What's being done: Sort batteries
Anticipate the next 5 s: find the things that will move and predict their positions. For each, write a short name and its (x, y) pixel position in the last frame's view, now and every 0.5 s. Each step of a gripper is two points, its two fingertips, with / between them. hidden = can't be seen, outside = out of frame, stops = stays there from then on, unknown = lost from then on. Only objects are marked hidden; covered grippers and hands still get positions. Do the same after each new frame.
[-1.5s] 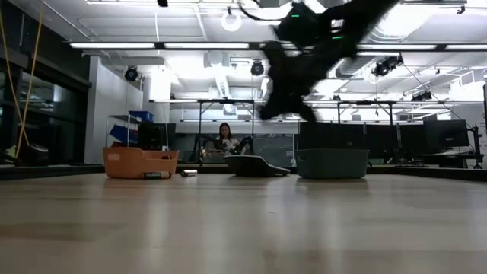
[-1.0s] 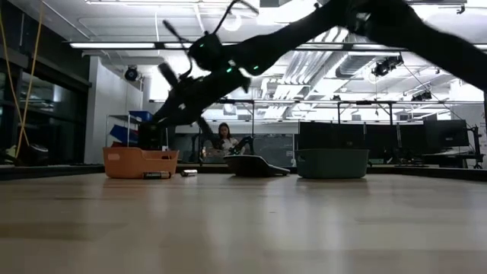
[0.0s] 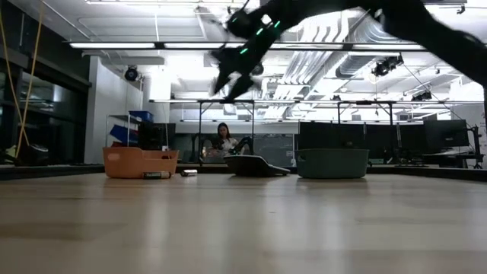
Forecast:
silver and black battery: (189, 173) (189, 173) (189, 173) (194, 173) (192, 151) (157, 130) hidden hidden hidden hidden hidden
black and copper battery: (157, 175) (157, 175) (157, 175) (157, 175) (157, 175) (157, 175) (157, 175) (157, 175) (185, 165) (221, 152) (257, 139)
robot's left gripper: outside (206, 91)/(216, 84) (190, 164)/(198, 165) (186, 177)/(194, 178) (225, 138)/(227, 137) (156, 132)/(157, 132) (156, 138)/(167, 137) (164, 153)/(171, 154) (157, 171)/(159, 174) (152, 180)/(154, 182) (257, 141)/(259, 141)
robot's right gripper: (208, 97)/(220, 104) (279, 57)/(290, 62) (275, 43)/(286, 49) (272, 39)/(282, 46) (280, 26)/(290, 33) (283, 28)/(293, 35) (283, 27)/(292, 35) (281, 26)/(291, 34) (281, 25)/(291, 34) (280, 25)/(290, 33) (291, 10)/(302, 20)

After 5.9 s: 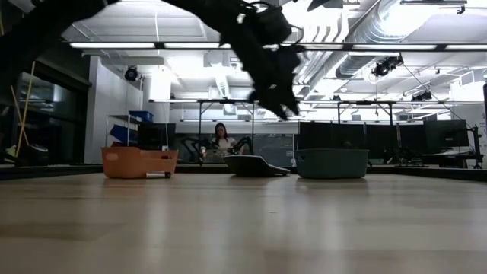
silver and black battery: (158, 175) (158, 175) (158, 175) (158, 175) (169, 152) (166, 132) (157, 142) (158, 156) hidden hidden hidden
robot's left gripper: (289, 120)/(299, 115) (169, 157)/(171, 159) (159, 167)/(159, 170) (156, 181)/(156, 184) (163, 163)/(163, 163) (168, 108)/(169, 107) (154, 133)/(158, 131) (158, 123)/(167, 116) (184, 50)/(188, 36) stops
robot's right gripper: (295, 2)/(307, 12) (296, 5)/(308, 14) (282, 7)/(294, 17) (279, 7)/(292, 17) (280, 7)/(292, 17) (288, 12)/(299, 20) outside outside (368, 41)/(373, 66) outside outside

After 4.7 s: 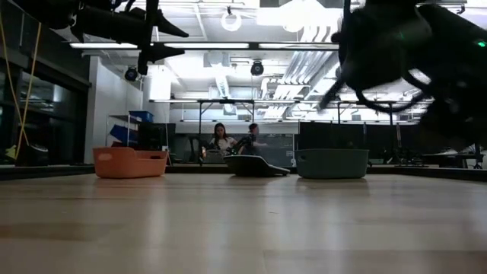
robot's left gripper: (185, 52)/(189, 38) (184, 54)/(189, 39) (184, 54)/(189, 40) (184, 31)/(186, 16) (186, 28)/(187, 11) (191, 11)/outside (162, 13)/(162, 11) (151, 47)/(151, 47) (144, 31)/(144, 31) (145, 35)/(145, 35) (125, 25)/(125, 25)
robot's right gripper: outside outside outside outside (325, 126)/(327, 126) (330, 145)/(338, 146) (331, 86)/(341, 90) (374, 35)/(374, 35) (361, 29)/(361, 29) (362, 44)/(362, 44) (388, 129)/(388, 129)

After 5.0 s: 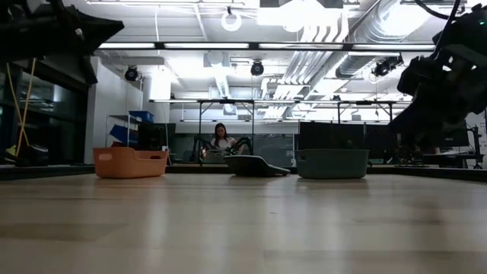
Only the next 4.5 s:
robot's left gripper: (125, 25)/(125, 25) (129, 71)/(129, 71) (128, 69)/(128, 69) (127, 68)/(127, 68) (112, 60)/(112, 60) stops
robot's right gripper: (388, 129)/(388, 129) (386, 110)/(386, 110) (386, 45)/(386, 45) (385, 66)/(385, 66) stops

